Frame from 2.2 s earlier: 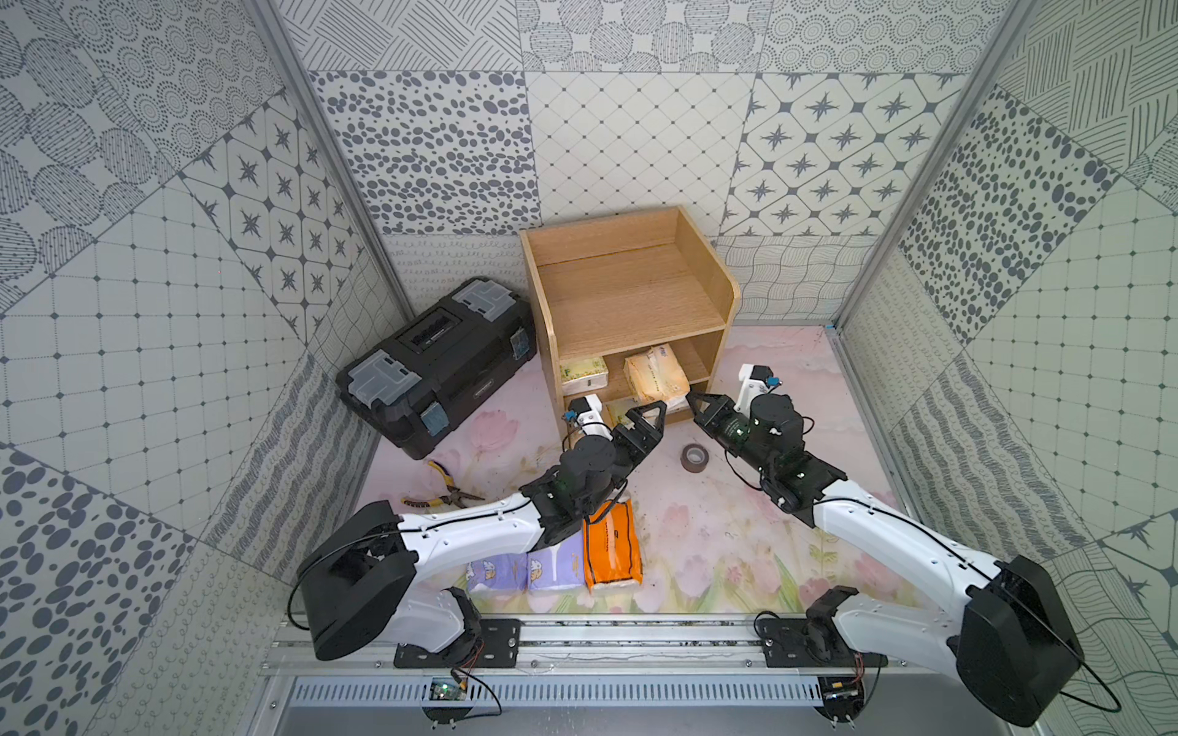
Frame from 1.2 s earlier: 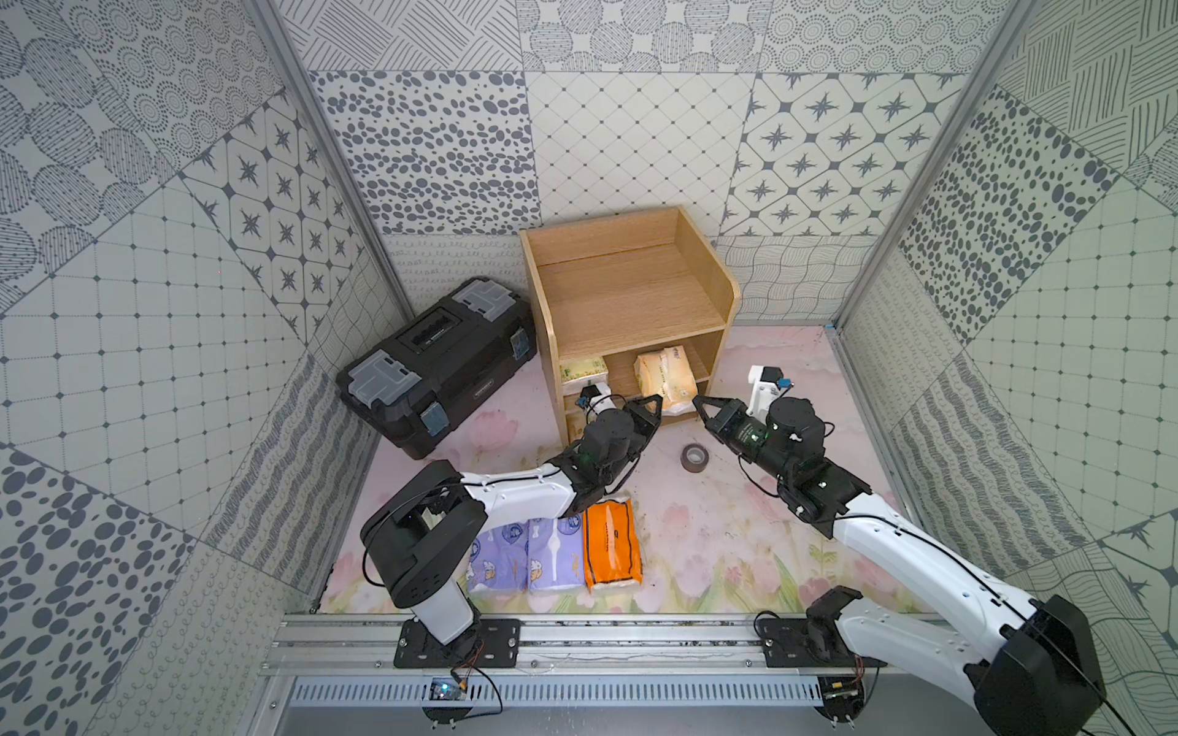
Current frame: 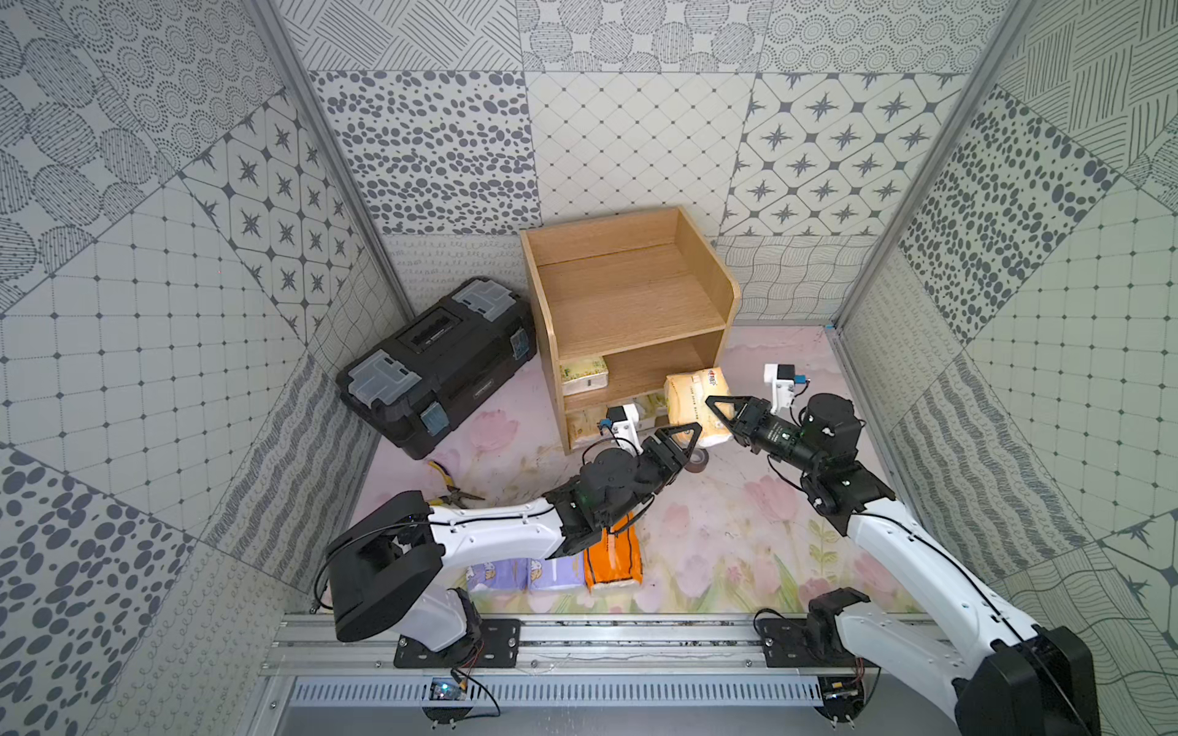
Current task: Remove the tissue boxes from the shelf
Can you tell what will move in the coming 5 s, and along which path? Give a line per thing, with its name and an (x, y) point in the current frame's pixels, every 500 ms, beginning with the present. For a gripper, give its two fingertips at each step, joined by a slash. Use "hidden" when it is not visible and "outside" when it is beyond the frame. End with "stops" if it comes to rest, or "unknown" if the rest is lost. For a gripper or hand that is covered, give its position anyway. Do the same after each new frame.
peach tissue pack: (698, 405) (705, 464) (682, 530) (680, 546) (666, 546) stops
robot's left gripper: (690, 436)/(698, 424) (634, 461)/(653, 446) (583, 487)/(611, 472) (561, 499)/(585, 479) (561, 503)/(586, 482) (560, 502)/(584, 479) (549, 505)/(572, 480) (534, 496)/(556, 469) stops
robot's right gripper: (707, 401)/(710, 406) (719, 448)/(722, 451) (687, 528)/(694, 531) (693, 519)/(719, 525) (670, 545)/(686, 549) (676, 516)/(700, 522) (650, 441)/(671, 447) (610, 393)/(628, 402) (601, 371)/(615, 381) (598, 367)/(603, 372) (612, 376)/(614, 377)

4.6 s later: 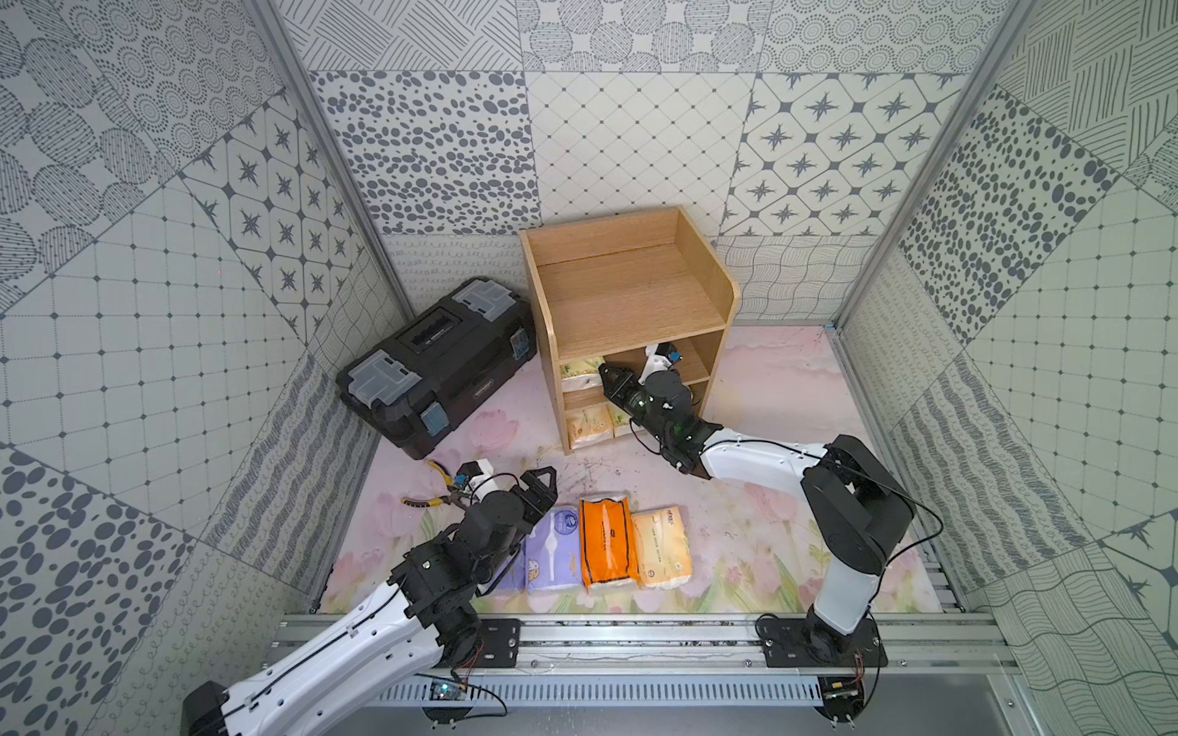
yellow tissue pack: (583, 368) (591, 377) (609, 386) (617, 392) (624, 394) (624, 399) (637, 416) (648, 421) (687, 461) (716, 530) (700, 537)
robot's left gripper: (532, 493)/(554, 466) (538, 484)/(558, 459) (575, 448)/(594, 423) (602, 422)/(618, 398) (614, 411)/(621, 399) (613, 414)/(619, 403) (626, 433)/(631, 424) (634, 449)/(646, 431) (587, 471)/(600, 453) (563, 496)/(578, 476) (564, 501)/(582, 479)
robot's right gripper: (599, 367)/(603, 370) (619, 380)/(620, 381) (639, 391)/(640, 392) (645, 401)/(646, 402) (651, 407)/(652, 408) (659, 398)/(676, 414) (643, 413)/(659, 430) (647, 416)/(652, 423) (688, 457)/(698, 460) (717, 526)/(730, 530) (696, 530)/(706, 534)

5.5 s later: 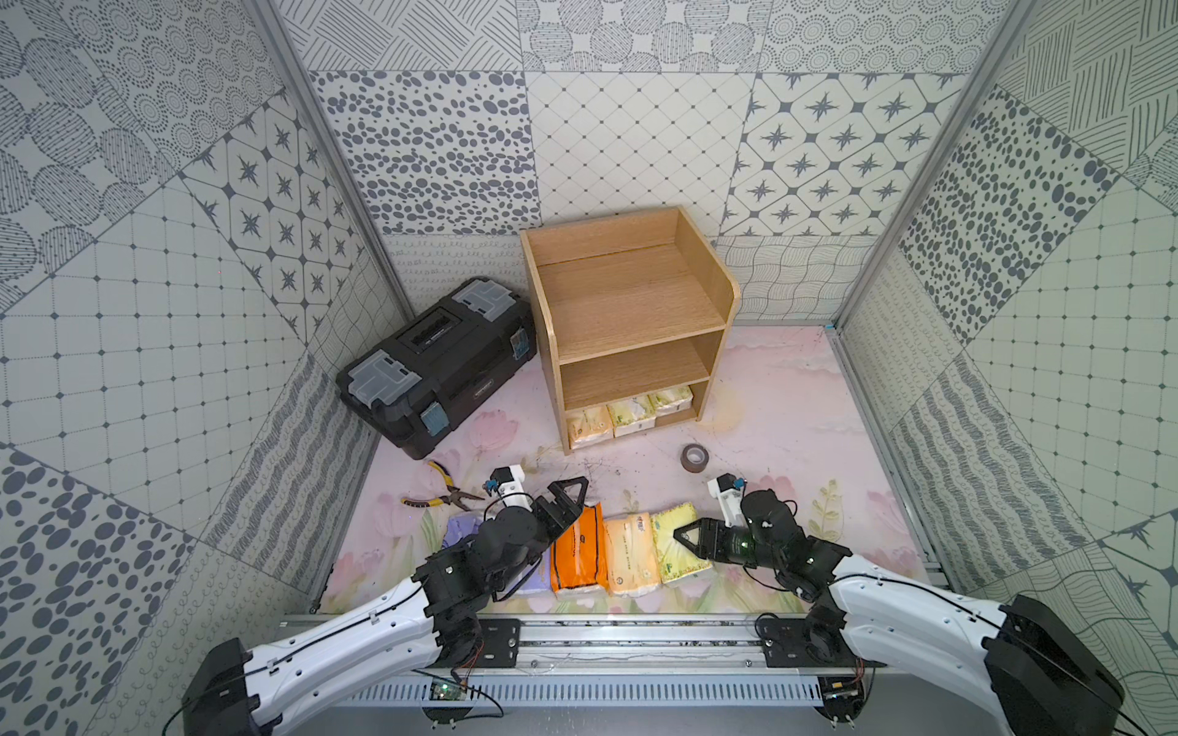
robot's left gripper: (567, 499)/(586, 476) (567, 499)/(585, 475) (567, 499)/(585, 475) (561, 498)/(578, 472) (544, 484)/(563, 456) (533, 482)/(551, 454) (531, 483)/(548, 454) (532, 485)/(549, 456) (542, 481)/(558, 450) (558, 474)/(570, 444) (581, 463)/(589, 436)
robot's right gripper: (674, 535)/(689, 538) (692, 537)/(712, 540) (669, 538)/(689, 541) (655, 473)/(674, 479) (602, 441)/(615, 452) (598, 435)/(609, 448) (596, 430)/(603, 439) (599, 432)/(599, 433) (606, 440)/(607, 440) (614, 445)/(615, 446) (618, 448)/(619, 449)

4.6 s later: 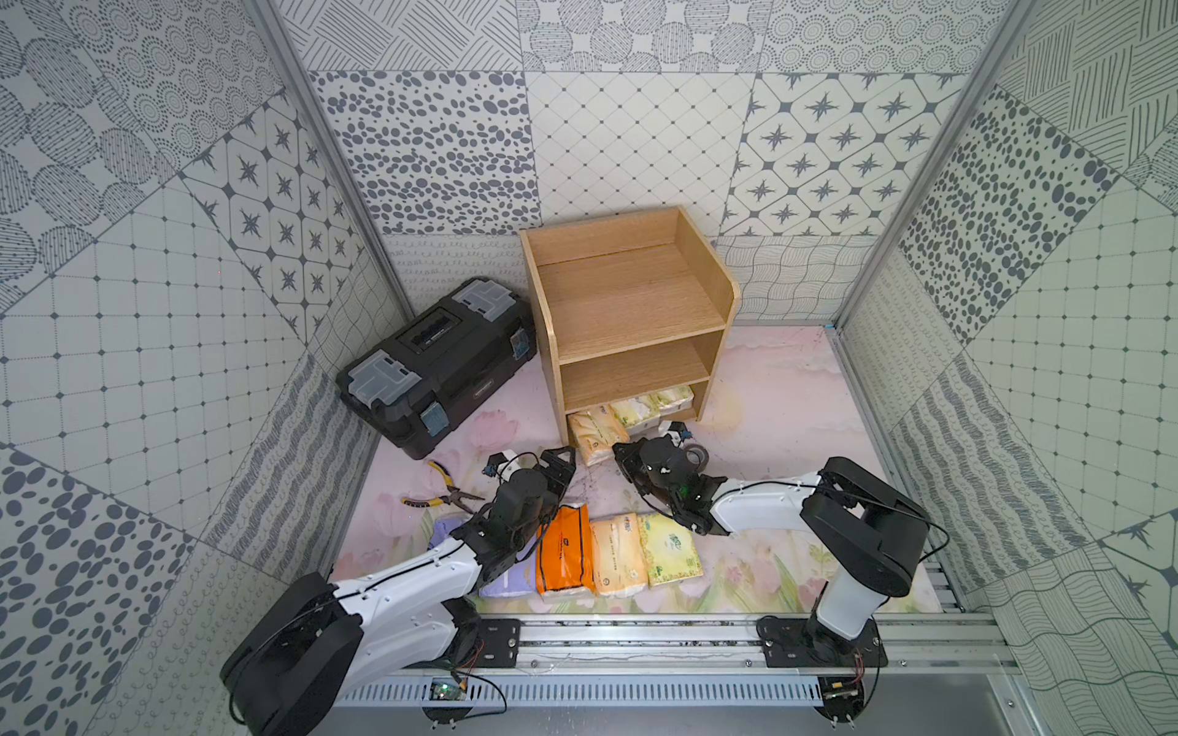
peach tissue pack: (598, 434) (602, 436) (602, 436) (601, 435) (600, 434) (602, 436) (613, 443) (633, 447) (653, 452) (666, 454) (675, 458)
robot's left gripper: (563, 473)/(574, 444) (586, 459)/(592, 434) (594, 453)/(597, 438) (594, 449)/(596, 441) (595, 445)/(597, 439) (594, 448)/(596, 437) (576, 453)/(580, 421) (578, 474)/(585, 443) (619, 483)/(635, 460) (651, 461)/(660, 451) (662, 456)/(666, 451)
robot's right gripper: (615, 445)/(615, 446) (619, 450)/(619, 452) (615, 451)/(616, 452) (614, 449)/(615, 452) (621, 435)/(636, 461) (608, 439)/(614, 450) (618, 449)/(621, 455) (643, 468)/(647, 473) (668, 465)/(671, 468) (677, 467)/(680, 470) (695, 467)/(710, 478)

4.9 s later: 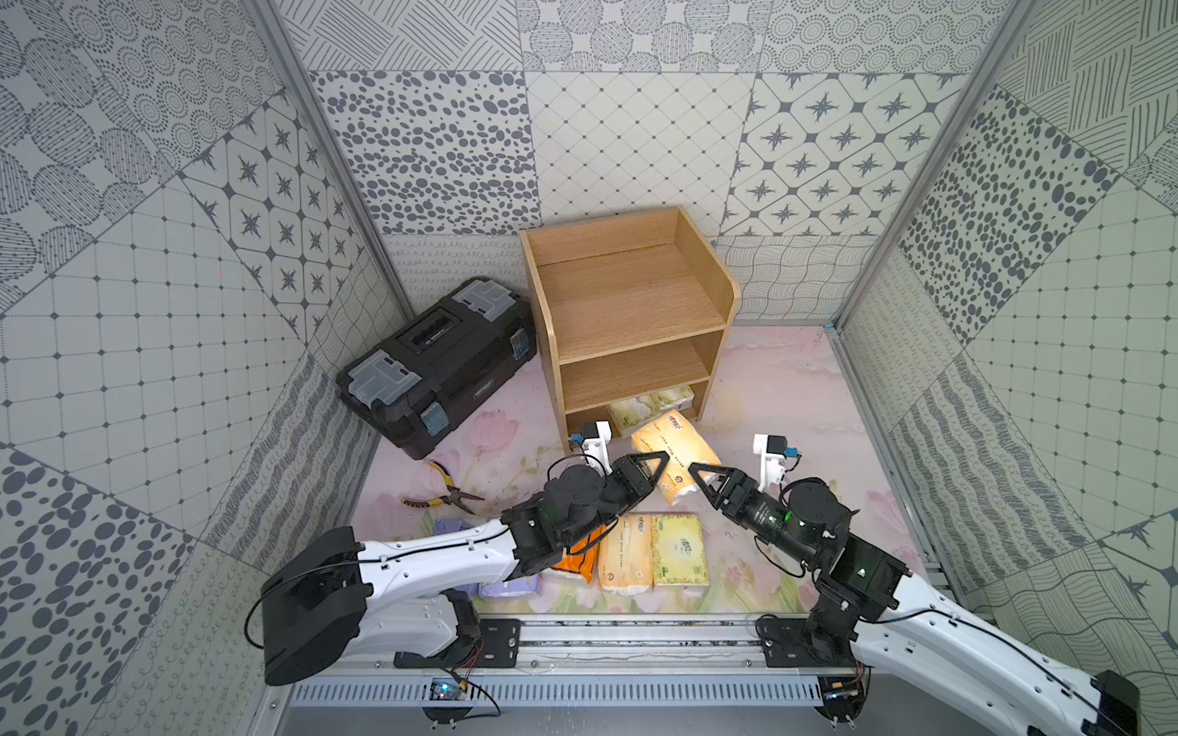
peach tissue pack: (626, 552) (626, 552) (626, 552) (626, 552) hidden hidden (623, 552) (611, 550) (586, 550) (569, 548) (568, 547)
yellow tissue pack: (679, 550) (679, 550) (679, 550) (679, 550) (681, 550) (681, 550) (677, 549) (663, 546) (637, 541) (618, 539) (618, 539)
peach tissue pack: (675, 454) (680, 479) (741, 521) (756, 552) (748, 555) (744, 554) (735, 552) (711, 544) (685, 535) (666, 530) (666, 530)
bright orange tissue pack: (572, 535) (572, 535) (572, 535) (572, 535) (572, 533) (572, 532) (570, 532) (560, 532) (534, 534) (515, 535) (514, 535)
purple tissue pack: (510, 558) (510, 558) (510, 558) hidden (510, 558) (510, 558) (509, 557) (503, 556) (477, 558) (456, 559) (455, 558)
purple tissue pack: (453, 556) (453, 556) (453, 556) (453, 556) (453, 556) (453, 556) (452, 556) (447, 556) (422, 558) (401, 561) (399, 560)
robot's left gripper: (663, 456)/(667, 452) (669, 478)/(675, 474) (736, 514)/(745, 512) (747, 542)/(765, 541) (729, 531)/(761, 529) (681, 513)/(714, 507) (662, 507)/(693, 498) (650, 508)/(680, 497) (620, 502)/(648, 486) (603, 498)/(631, 480) (598, 495)/(625, 477)
robot's right gripper: (692, 466)/(702, 476) (735, 458)/(762, 468) (760, 467)/(786, 476) (764, 471)/(791, 480) (752, 479)/(781, 491) (751, 518)/(784, 548) (735, 532)/(763, 559) (705, 533)/(732, 550) (676, 530)/(704, 540) (657, 525)/(685, 532) (686, 474)/(712, 489)

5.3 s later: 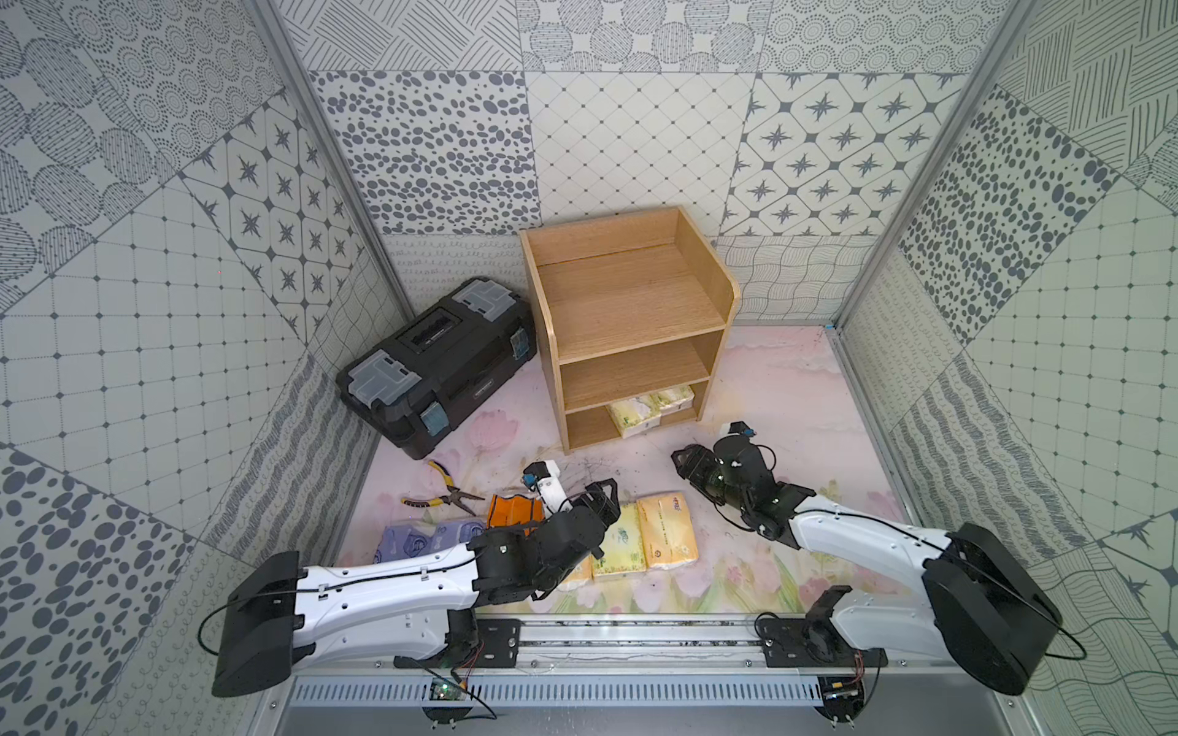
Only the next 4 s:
yellow tissue pack: (631, 408) (631, 408) (631, 408) (631, 408) (625, 411) (634, 425) (652, 440) (663, 452) (672, 456)
robot's left gripper: (592, 498)/(618, 479) (573, 501)/(595, 481) (561, 506)/(581, 485) (557, 510)/(578, 487) (557, 513)/(577, 490) (572, 504)/(592, 480) (607, 495)/(624, 466) (649, 487)/(663, 457) (675, 466)/(679, 452)
robot's right gripper: (674, 454)/(690, 468) (657, 422)/(667, 437) (654, 414)/(662, 427) (650, 413)/(656, 424) (652, 417)/(653, 418) (663, 427)/(664, 428) (683, 443)/(683, 444) (699, 456)/(699, 457) (705, 466)/(706, 467)

